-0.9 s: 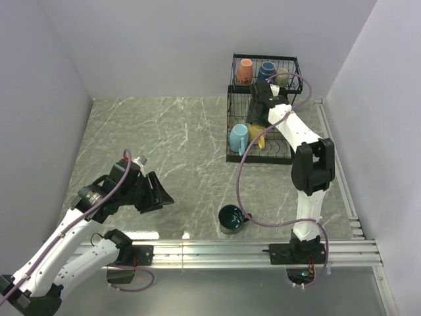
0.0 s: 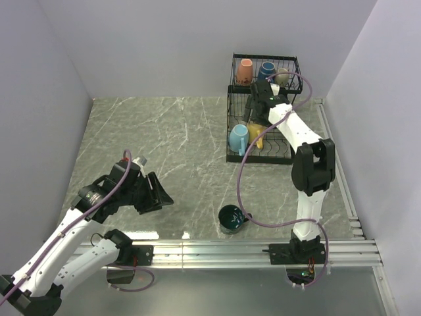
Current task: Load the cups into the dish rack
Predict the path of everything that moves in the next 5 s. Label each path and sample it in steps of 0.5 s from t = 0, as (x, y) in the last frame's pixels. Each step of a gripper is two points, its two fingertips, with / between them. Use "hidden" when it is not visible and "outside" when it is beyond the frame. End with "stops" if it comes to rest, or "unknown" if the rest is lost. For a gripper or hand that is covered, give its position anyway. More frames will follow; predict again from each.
dark green mug: (232, 219) (232, 219) (232, 219) (235, 219) (237, 220) (239, 216) (242, 192) (245, 167) (247, 163) (249, 166) (263, 153)
robot's left gripper: (161, 206)/(172, 201) (167, 204)/(178, 199) (200, 211)/(212, 212) (211, 212)/(223, 214) (218, 215)/(226, 217) (230, 221)/(230, 221) (237, 188)/(238, 187) (243, 172)/(243, 172) (245, 173)/(245, 172) (241, 174)/(242, 168) (221, 176)/(227, 166)
robot's right gripper: (250, 121)/(270, 126) (276, 116)/(298, 126) (267, 161)/(288, 172) (273, 170)/(293, 182) (269, 172)/(289, 183) (259, 181)/(277, 189) (245, 165)/(254, 164) (243, 148)/(248, 146) (247, 142)/(248, 141) (248, 147)/(249, 146) (264, 134)/(266, 134)

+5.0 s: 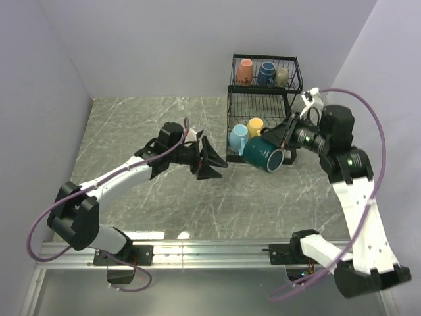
dark green mug: (262, 153) (274, 143) (281, 136) (277, 138) (276, 145) stops
robot's left gripper: (221, 176)/(227, 166) (198, 184)/(209, 177) (182, 190)/(194, 185) (178, 192)/(190, 186) (180, 192)/(191, 187) (177, 196)/(189, 191) (177, 196)/(189, 191) (176, 196)/(187, 191) (173, 186)/(186, 181) (174, 140)/(189, 134) (161, 119)/(177, 111)
robot's right gripper: (264, 134)/(266, 134) (283, 117)/(286, 118) (284, 124)/(286, 125) (281, 133)/(283, 134) (280, 138)/(283, 139) (276, 139)/(290, 148) (279, 139)/(296, 150) (290, 131)/(306, 144) (285, 106)/(302, 120) (276, 161)/(293, 166) (293, 188)/(310, 194)

